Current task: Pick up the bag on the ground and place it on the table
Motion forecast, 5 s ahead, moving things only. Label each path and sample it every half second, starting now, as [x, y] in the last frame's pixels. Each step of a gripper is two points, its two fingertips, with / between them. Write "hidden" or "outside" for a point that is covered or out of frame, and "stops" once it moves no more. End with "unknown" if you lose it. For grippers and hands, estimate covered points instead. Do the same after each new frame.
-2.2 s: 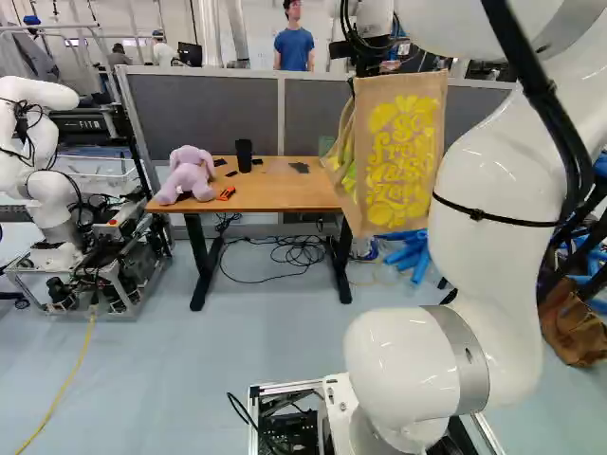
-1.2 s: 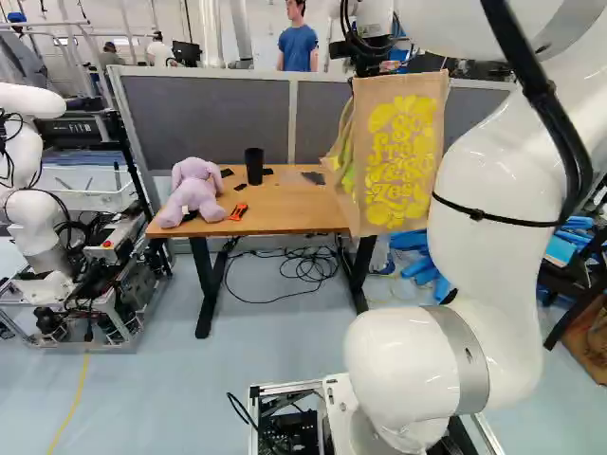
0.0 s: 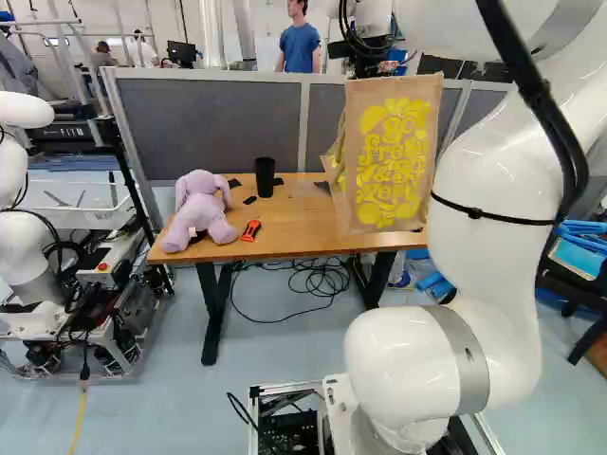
burlap tote bag with yellow lemon print: [382, 153] [380, 153] [361, 154] [348, 152] [347, 149] [348, 145] [352, 141] [354, 141] [352, 152] [350, 163] [348, 175]
robot's right gripper: [366, 135]/[370, 135] [366, 135]/[370, 135] [366, 135]/[370, 135] [366, 135]/[370, 136] [366, 135]/[370, 136] [366, 135]/[369, 136] [366, 135]/[368, 137] [366, 137]/[367, 139] [364, 149]/[365, 150] [362, 160]/[363, 162] [359, 171]/[360, 172]

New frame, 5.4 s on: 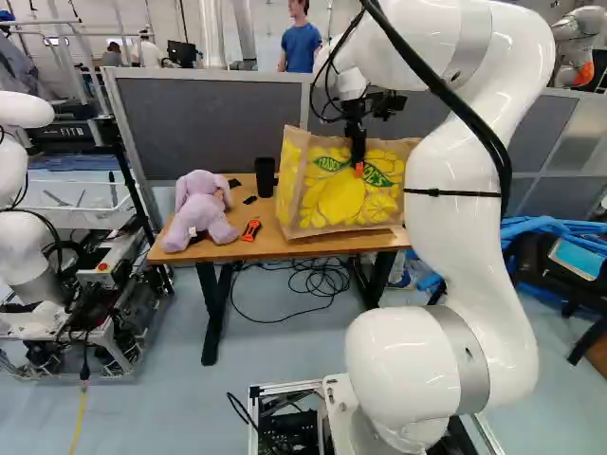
robot's right gripper: [357, 178]/[358, 179] [355, 185]/[356, 186] [353, 184]/[358, 187] [348, 175]/[363, 183] [349, 165]/[365, 175] [351, 153]/[367, 165] [353, 142]/[370, 154] [354, 134]/[371, 148] stops

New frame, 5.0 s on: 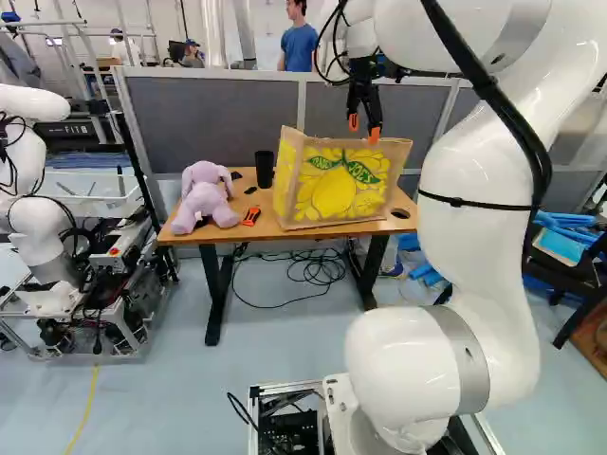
burlap tote bag with yellow lemon print: [339, 179] [332, 170] [328, 164] stops
robot's right gripper: [354, 134]/[371, 148] [354, 134]/[371, 148] [354, 134]/[371, 148] [354, 134]/[371, 148] [353, 135]/[370, 149] [349, 138]/[368, 154] [342, 143]/[364, 162] [333, 150]/[359, 171] [324, 159]/[354, 181] [317, 169]/[349, 189] [313, 180]/[348, 194]

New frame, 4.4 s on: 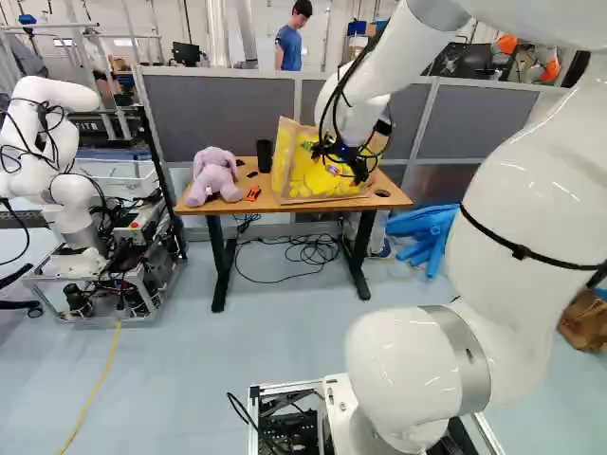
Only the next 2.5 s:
robot's right gripper: [318, 167]/[350, 187] [313, 178]/[348, 193] [312, 188]/[349, 198] [313, 196]/[352, 201] [314, 202]/[354, 203] [315, 205]/[356, 204]

